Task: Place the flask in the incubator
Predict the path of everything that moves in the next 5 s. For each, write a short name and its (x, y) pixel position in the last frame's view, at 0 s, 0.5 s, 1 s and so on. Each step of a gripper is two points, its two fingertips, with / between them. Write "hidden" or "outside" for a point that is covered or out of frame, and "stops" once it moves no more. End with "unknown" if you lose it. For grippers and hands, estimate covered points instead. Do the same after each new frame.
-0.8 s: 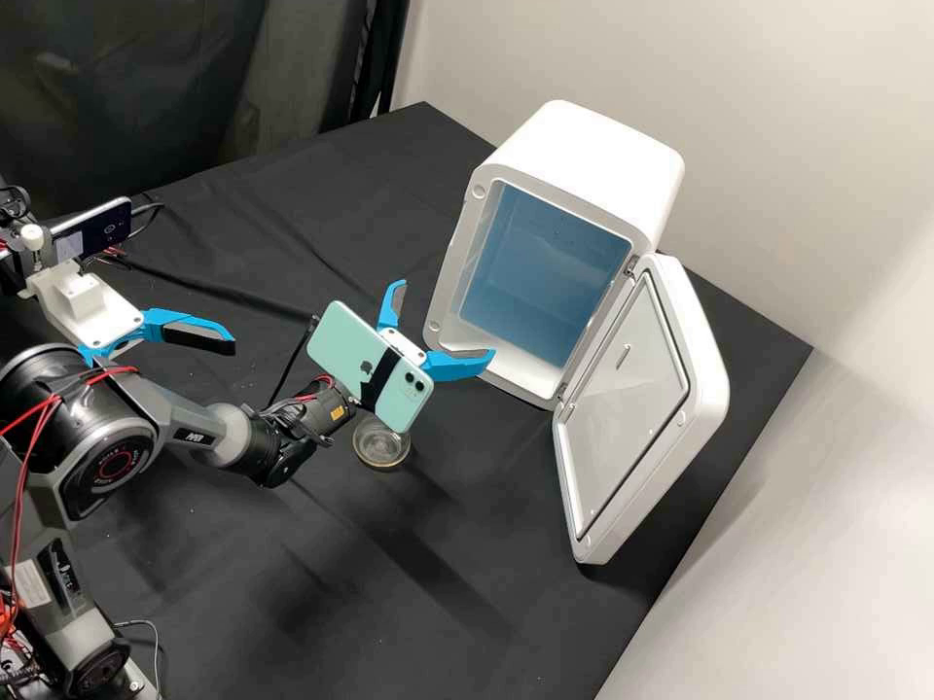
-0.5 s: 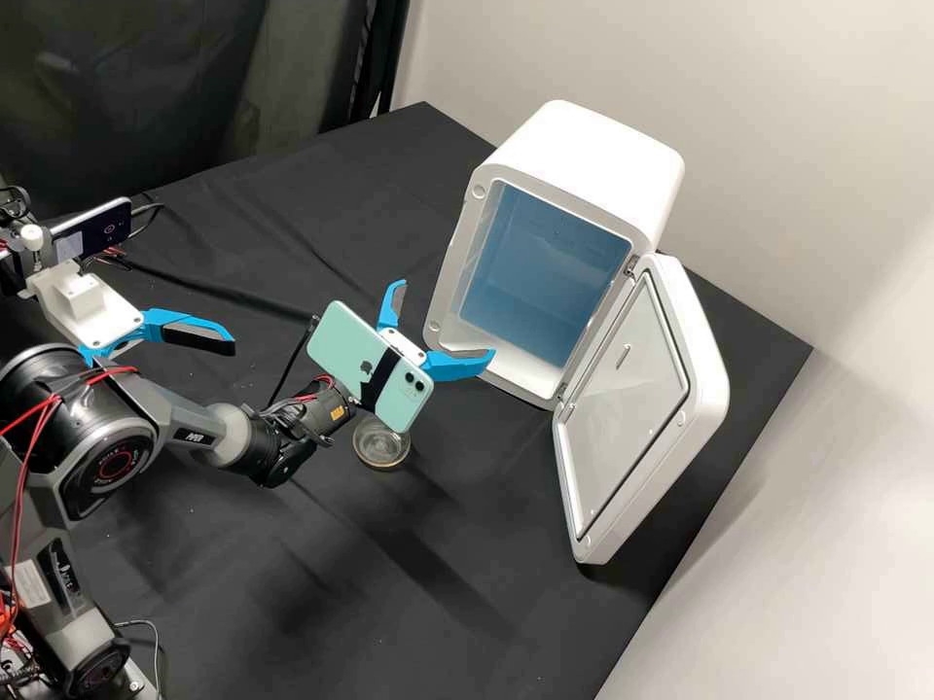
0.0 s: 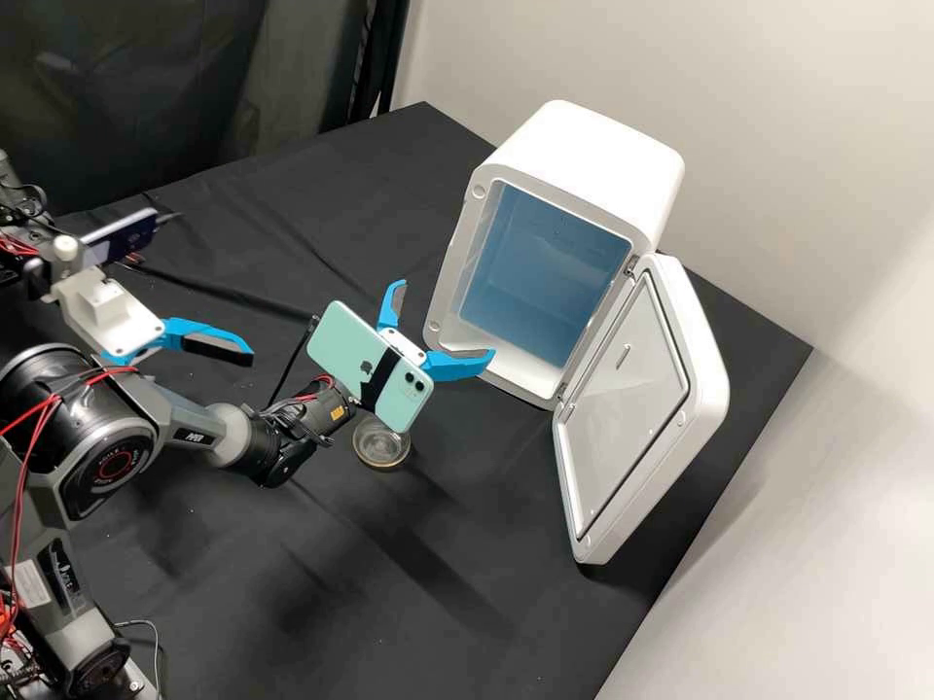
left gripper: (252, 357)/(169, 417) (288, 336)/(211, 400) (311, 323)/(240, 390) (311, 320)/(249, 387) (314, 299)/(266, 366) (316, 279)/(271, 346) (314, 272)/(267, 338) stops
right gripper: (404, 281)/(495, 351) (404, 281)/(495, 351) (404, 281)/(495, 351) (404, 281)/(495, 351) (404, 281)/(495, 351) (404, 281)/(495, 351) (404, 281)/(495, 351) (396, 289)/(487, 359) (384, 300)/(477, 368) (370, 316)/(463, 384) (352, 346)/(444, 411)

